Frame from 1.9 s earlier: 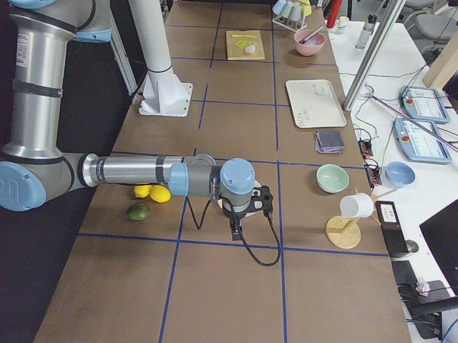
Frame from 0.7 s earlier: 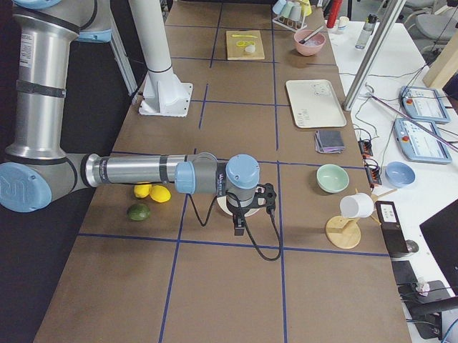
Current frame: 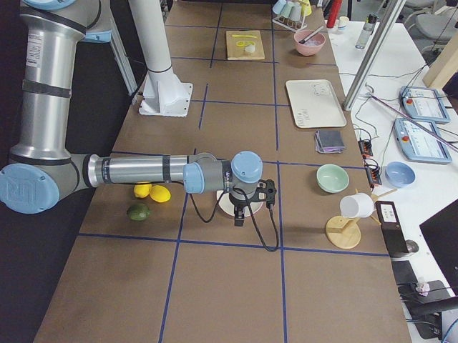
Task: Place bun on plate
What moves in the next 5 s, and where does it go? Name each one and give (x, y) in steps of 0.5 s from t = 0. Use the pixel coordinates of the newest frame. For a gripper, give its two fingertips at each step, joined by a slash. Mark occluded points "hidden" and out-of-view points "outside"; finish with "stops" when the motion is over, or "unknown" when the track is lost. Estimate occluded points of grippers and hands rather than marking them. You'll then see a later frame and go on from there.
round cream plate: (240, 197) (240, 197) (240, 196) (240, 196) (240, 195) (242, 170) (245, 127) (246, 99) (242, 96) stops
robot's right gripper: (238, 198)/(238, 221) (243, 197)/(241, 219) (239, 201)/(238, 222) (239, 202)/(239, 222) (241, 207)/(241, 217) (245, 196)/(245, 197) (246, 140)/(246, 141) (237, 105)/(237, 106) (234, 105)/(234, 106) (234, 107)/(234, 108) (235, 107)/(234, 110)

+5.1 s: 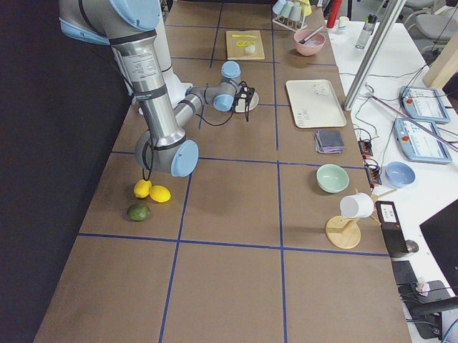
small white bun: (250, 49) (250, 49) (250, 49) (250, 49) (250, 49) (250, 49) (250, 49) (249, 50) (241, 67) (233, 84) (233, 95)
robot's left gripper: outside outside (249, 17)/(245, 22) (255, 37)/(251, 43) (254, 42)/(249, 48) (252, 44)/(247, 50) (250, 46)/(246, 51) (249, 49)/(247, 50) (243, 56)/(242, 57) (227, 84)/(226, 86) (232, 95)/(232, 97)
robot's right gripper: (236, 106)/(234, 111) (248, 108)/(241, 123) (252, 139)/(248, 157) (251, 153)/(249, 171) (251, 153)/(249, 172) (251, 152)/(249, 171) (251, 152)/(249, 171) (250, 152)/(249, 171) (250, 154)/(248, 172) (248, 155)/(246, 174) (247, 157)/(244, 176)

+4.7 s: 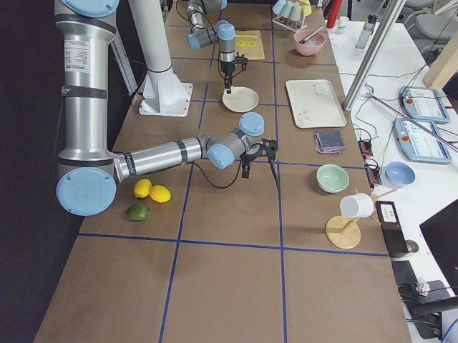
small white bun: (230, 91) (234, 97) (236, 100) stops
robot's left gripper: (228, 90)/(227, 92) (234, 97)/(233, 99) (235, 99)/(235, 103) (236, 93)/(234, 102) (236, 79)/(234, 88) (244, 45)/(239, 52) (254, 12)/(248, 17) outside outside stops
robot's right gripper: (247, 156)/(245, 175) (246, 157)/(244, 176) (246, 157)/(244, 176) (247, 157)/(245, 176) (250, 158)/(247, 177) (255, 177)/(255, 199) (251, 208)/(255, 233) (245, 223)/(250, 249) (243, 226)/(248, 252) stops

